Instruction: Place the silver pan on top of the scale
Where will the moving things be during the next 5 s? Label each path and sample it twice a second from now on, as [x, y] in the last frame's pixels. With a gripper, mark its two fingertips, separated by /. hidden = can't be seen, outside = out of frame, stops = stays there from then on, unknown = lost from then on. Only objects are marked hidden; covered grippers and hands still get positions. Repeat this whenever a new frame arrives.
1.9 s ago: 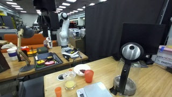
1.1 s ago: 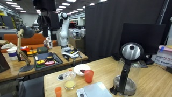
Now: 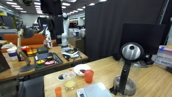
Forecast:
gripper: [59, 43]/[53, 40] [60, 60]/[62, 52] [58, 61]/[62, 53] [62, 78]/[74, 64] outside/[82, 86] outside/[82, 87] outside outside outside outside outside

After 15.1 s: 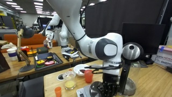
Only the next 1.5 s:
gripper: outside outside/[110, 96] outside/[113, 96] outside

